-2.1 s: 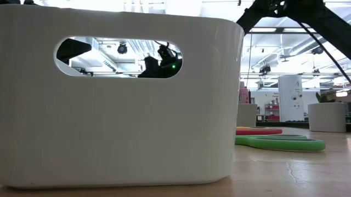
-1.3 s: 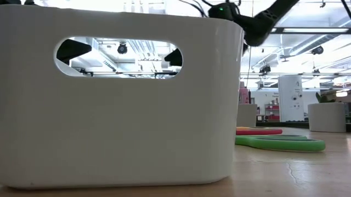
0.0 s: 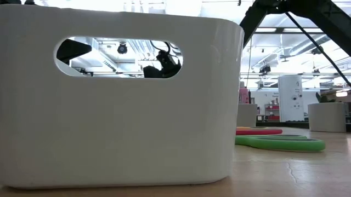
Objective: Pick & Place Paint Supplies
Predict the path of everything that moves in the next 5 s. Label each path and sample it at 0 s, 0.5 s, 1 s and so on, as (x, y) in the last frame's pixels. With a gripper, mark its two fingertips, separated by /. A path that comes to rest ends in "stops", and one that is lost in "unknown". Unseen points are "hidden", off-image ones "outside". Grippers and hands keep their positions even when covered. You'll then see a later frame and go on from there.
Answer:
robot's right gripper: (136, 85)/(144, 87) (133, 92)/(141, 93) (132, 95)/(141, 96) (134, 95)/(139, 96) (136, 95)/(140, 95) (161, 68)/(165, 69) (201, 67)/(205, 68) (208, 82)/(212, 83) (206, 91)/(211, 91) (206, 88)/(210, 89) (206, 83)/(210, 84)

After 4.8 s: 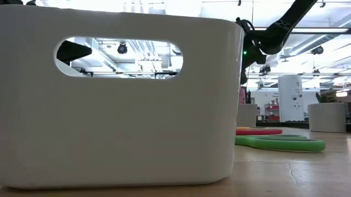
robot's right gripper: (206, 85)/(211, 85) (208, 81)/(213, 82) (210, 94)/(215, 95) (210, 96)/(215, 97) (208, 96)/(217, 97) (199, 75)/(208, 77) (203, 50)/(207, 54) (239, 30)/(237, 35) (245, 30)/(242, 35) (244, 35)/(242, 41) (244, 37)/(241, 43)

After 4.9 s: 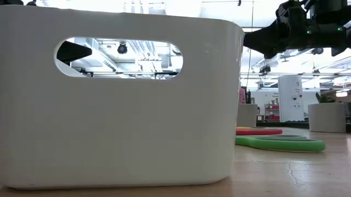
robot's left gripper: (93, 42)/(92, 41) (94, 43)/(93, 41) (101, 36)/(101, 35) (123, 41)/(127, 39) (131, 65)/(147, 62) (131, 75)/(147, 74) (131, 79)/(146, 78) (132, 82)/(142, 81) (134, 82)/(140, 81) (140, 77)/(145, 75) (155, 56)/(160, 54)

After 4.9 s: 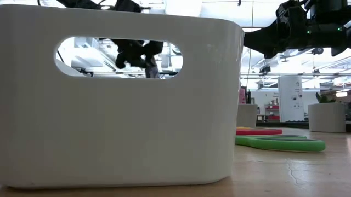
small white container: (235, 117) (235, 117) (235, 117) (235, 117) (235, 117) (230, 117) (224, 117) stops
robot's left gripper: (152, 61)/(157, 59) (172, 51)/(177, 49) (196, 51)/(201, 50) (204, 61)/(209, 59) (202, 65)/(207, 64) (200, 72)/(205, 71) (197, 78)/(202, 76) (195, 82)/(202, 80) (195, 81)/(207, 78) (189, 61)/(200, 56) (175, 51)/(185, 45)

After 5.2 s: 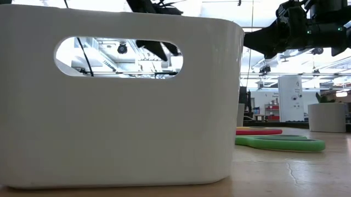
robot's left gripper: (166, 53)/(176, 48) (128, 65)/(144, 60) (103, 86)/(125, 83) (89, 87)/(115, 84) (87, 105)/(110, 104) (95, 108)/(114, 106) (98, 117)/(116, 114) (97, 122)/(115, 119) (95, 123)/(114, 122) (94, 123)/(108, 123) (97, 124)/(109, 124)

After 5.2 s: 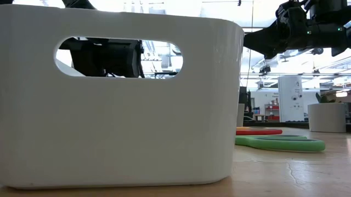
black paintbrush: hidden hidden hidden hidden hidden hidden hidden (116, 77) (121, 65) (125, 48) (140, 49)
robot's left gripper: (97, 125)/(109, 125) (105, 125)/(107, 125) (106, 125)/(106, 125) (107, 123)/(107, 123) (107, 117)/(107, 117) (113, 109)/(113, 109) (119, 93)/(119, 93) (135, 73)/(135, 73) (142, 65)/(142, 65) (147, 49)/(147, 49) (166, 50)/(166, 50)

